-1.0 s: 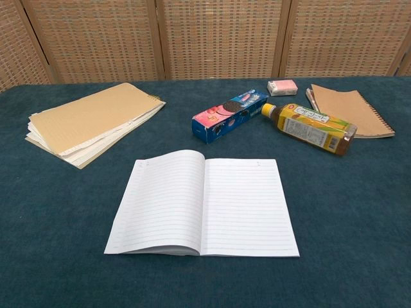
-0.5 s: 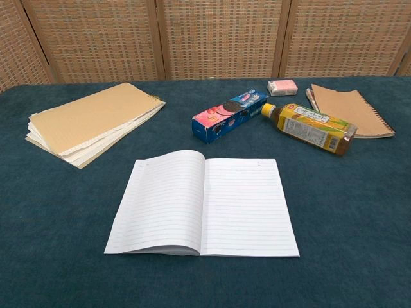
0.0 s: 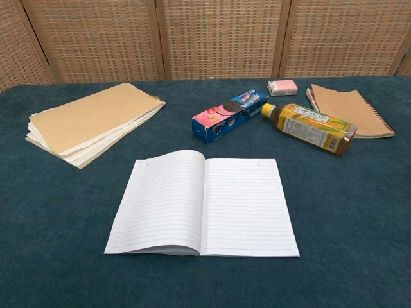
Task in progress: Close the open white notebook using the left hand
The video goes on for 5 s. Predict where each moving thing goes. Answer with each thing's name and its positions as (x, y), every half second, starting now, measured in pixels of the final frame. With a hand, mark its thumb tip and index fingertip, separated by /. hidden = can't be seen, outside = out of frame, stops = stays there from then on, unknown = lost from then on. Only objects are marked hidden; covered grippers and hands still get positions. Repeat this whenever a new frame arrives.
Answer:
white notebook with orange spine: (202, 205) (202, 205) (202, 205) (202, 205) (202, 205) (202, 205) (202, 205) (203, 204) (207, 196) (210, 188) (213, 182)
left robot hand: outside outside (26, 237)/(78, 135) (81, 242)/(128, 157) (113, 250)/(158, 174) (126, 257)/(169, 185) (132, 258)/(174, 187) (134, 252)/(174, 184) (135, 226)/(173, 176) (141, 199)/(178, 142) (148, 184)/(184, 119)

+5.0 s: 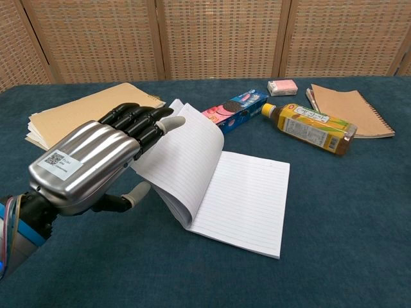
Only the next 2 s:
white notebook with orange spine: (213, 182) (222, 180) (236, 190) (241, 200) (241, 200)
left robot hand: (148, 184)/(184, 119) (172, 171)/(212, 102) (198, 189)/(247, 123) (192, 197)/(240, 128) (148, 195)/(190, 113)

